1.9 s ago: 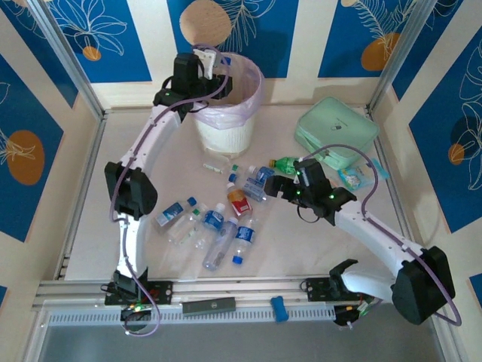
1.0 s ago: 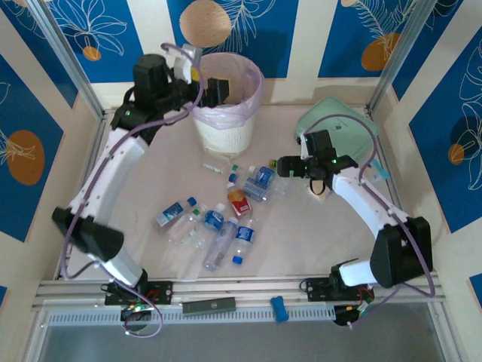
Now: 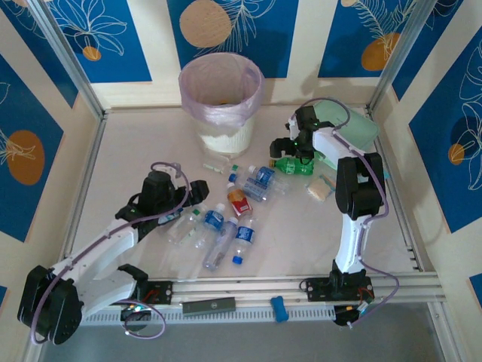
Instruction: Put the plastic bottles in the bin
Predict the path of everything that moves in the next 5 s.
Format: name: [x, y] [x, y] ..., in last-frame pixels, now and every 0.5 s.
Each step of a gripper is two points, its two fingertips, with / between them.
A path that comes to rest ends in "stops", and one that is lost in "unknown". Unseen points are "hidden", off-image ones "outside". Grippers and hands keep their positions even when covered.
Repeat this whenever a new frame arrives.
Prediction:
green soda bottle: [292, 166] [291, 169] [290, 171] [288, 170] [288, 159] [285, 129] [258, 83] [233, 69] [213, 103] stops
robot's left gripper: [184, 191]/[205, 186] [182, 192]/[204, 186] [184, 192]/[206, 186] [184, 192]/[206, 186] [185, 190]/[206, 184] [186, 186]/[207, 180] [162, 193]/[181, 183] [155, 198]/[175, 189] [153, 201]/[175, 193] [155, 202]/[177, 194] [151, 213]/[175, 205]
robot's right gripper: [275, 155]/[298, 155] [277, 165]/[300, 165] [278, 171]/[300, 171] [279, 173]/[296, 173] [282, 171]/[294, 170] [281, 135]/[293, 135] [254, 82]/[266, 84] [221, 76]/[232, 78] [213, 74]/[233, 80] [220, 68]/[243, 72] [242, 117]/[267, 119]

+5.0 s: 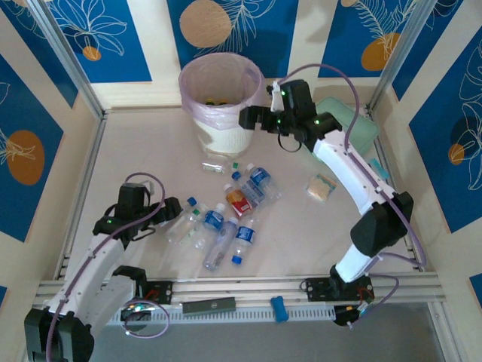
square Fiji bottle with blue cap: [173, 213] [173, 213] [172, 204] [172, 202] [172, 199] [172, 187] [172, 168] [182, 110] [197, 93] [213, 87] [226, 83]
robot's left gripper: [151, 214]/[175, 205] [153, 220]/[179, 214] [153, 213]/[179, 209] [155, 203]/[181, 199] [163, 202]/[184, 199] [169, 199]/[180, 198] [168, 169]/[178, 168] [179, 110]/[189, 109] [202, 70]/[211, 70] [222, 81]/[231, 82] [215, 86]/[236, 87]
robot's right gripper: [243, 118]/[267, 120] [256, 150]/[279, 154] [261, 153]/[284, 159] [263, 154]/[285, 161] [263, 154]/[286, 161] [271, 156]/[292, 166] [268, 156]/[289, 167] [262, 162]/[284, 170] [258, 167]/[281, 173] [264, 169]/[289, 175] [272, 169]/[298, 176]

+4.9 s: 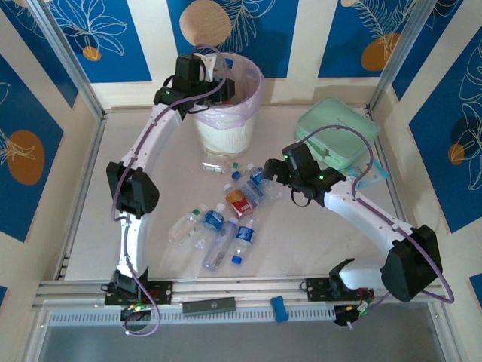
square Fiji bottle with blue cap: [225, 81] [228, 88] [232, 95] [234, 100] stops
blue-label bottle with white cap: [264, 181] [264, 181] [264, 181] [265, 181] [266, 181] [267, 180] [268, 180] [268, 179] [272, 154] [269, 113] [244, 77]
robot's left gripper: [218, 86]/[233, 87] [214, 82]/[237, 84] [194, 106]/[220, 111] [166, 164]/[193, 165] [163, 181]/[189, 176] [163, 181]/[188, 175] [162, 182]/[187, 176] [162, 182]/[187, 175] [157, 184]/[182, 177] [151, 192]/[174, 183] [156, 194]/[179, 186]
robot's right gripper: [271, 169]/[297, 176] [268, 170]/[294, 174] [259, 174]/[285, 174] [254, 178]/[278, 173] [260, 180]/[278, 174] [260, 183]/[276, 176] [260, 184]/[276, 177] [262, 183]/[274, 178] [268, 159]/[280, 157] [268, 114]/[279, 115] [236, 78]/[246, 81]

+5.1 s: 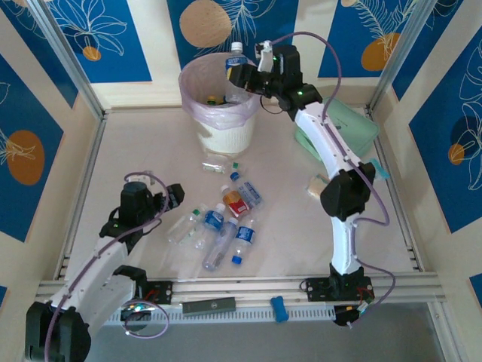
green soda bottle: [214, 103] hidden hidden [204, 103] stops
blue-label bottle with white cap: [236, 74] [225, 86] [225, 98] [230, 104] stops
clear bottle with green neck label: [186, 225] [186, 225] [186, 225] [186, 225] [186, 225] [185, 224] [184, 224] [181, 224] [177, 224] [178, 221] [178, 203]
robot's left gripper: [156, 196]/[178, 188] [153, 200]/[176, 193] [153, 200]/[176, 193] [160, 211]/[182, 204] [172, 224]/[195, 221] [172, 228]/[196, 226] [169, 226]/[193, 225] [170, 225]/[193, 223] [166, 228]/[189, 222] [167, 229]/[190, 226] [170, 231]/[186, 230]
robot's right gripper: [230, 74]/[240, 77] [221, 76]/[234, 80] [220, 67]/[238, 72] [238, 85]/[262, 87] [257, 138]/[282, 140] [262, 159]/[285, 166] [252, 163]/[274, 170] stops

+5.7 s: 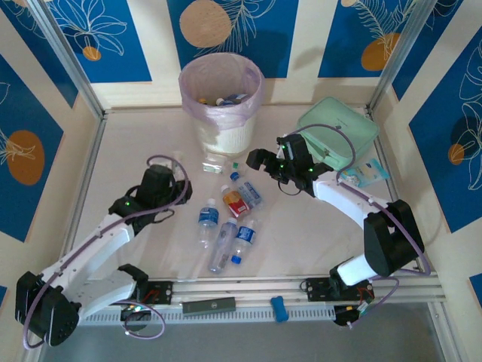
clear bottle with green neck label: [177, 179] [204, 109] [215, 73] [223, 85] [227, 99] stops
robot's left gripper: [173, 187]/[186, 185] [200, 114]/[213, 115] [209, 72]/[222, 73] [207, 80]/[231, 81] [191, 93]/[216, 95] [160, 151]/[185, 146] [164, 191]/[185, 180] [169, 190]/[188, 179] stops
robot's right gripper: [251, 160]/[271, 170] [254, 168]/[274, 177] [259, 171]/[280, 180] [259, 174]/[281, 181] [248, 180]/[271, 183] [240, 189]/[262, 184] [242, 196]/[260, 188] [242, 195]/[259, 187] [240, 195]/[256, 186] [243, 193]/[255, 186] [252, 196]/[268, 188]

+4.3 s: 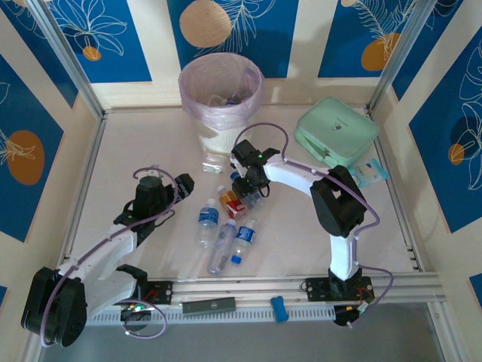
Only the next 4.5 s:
clear bottle with blue cap: [248, 192] [252, 190] [255, 188] [265, 167] [268, 124] [252, 84] [234, 69] [231, 81] [234, 100] hidden
robot's left gripper: [168, 190]/[188, 178] [168, 190]/[188, 179] [169, 191]/[188, 179] [170, 192]/[189, 180] [167, 198]/[187, 187] [162, 200]/[183, 190] [159, 205]/[181, 196] [157, 208]/[179, 200] [158, 207]/[180, 199] [166, 204]/[187, 196]
robot's right gripper: [242, 193]/[254, 186] [250, 192]/[264, 185] [254, 196]/[266, 189] [261, 177]/[273, 173] [266, 133]/[279, 131] [245, 82]/[257, 82] [222, 66]/[233, 67] [217, 71]/[233, 73] [218, 71]/[235, 74] [229, 106]/[250, 104]

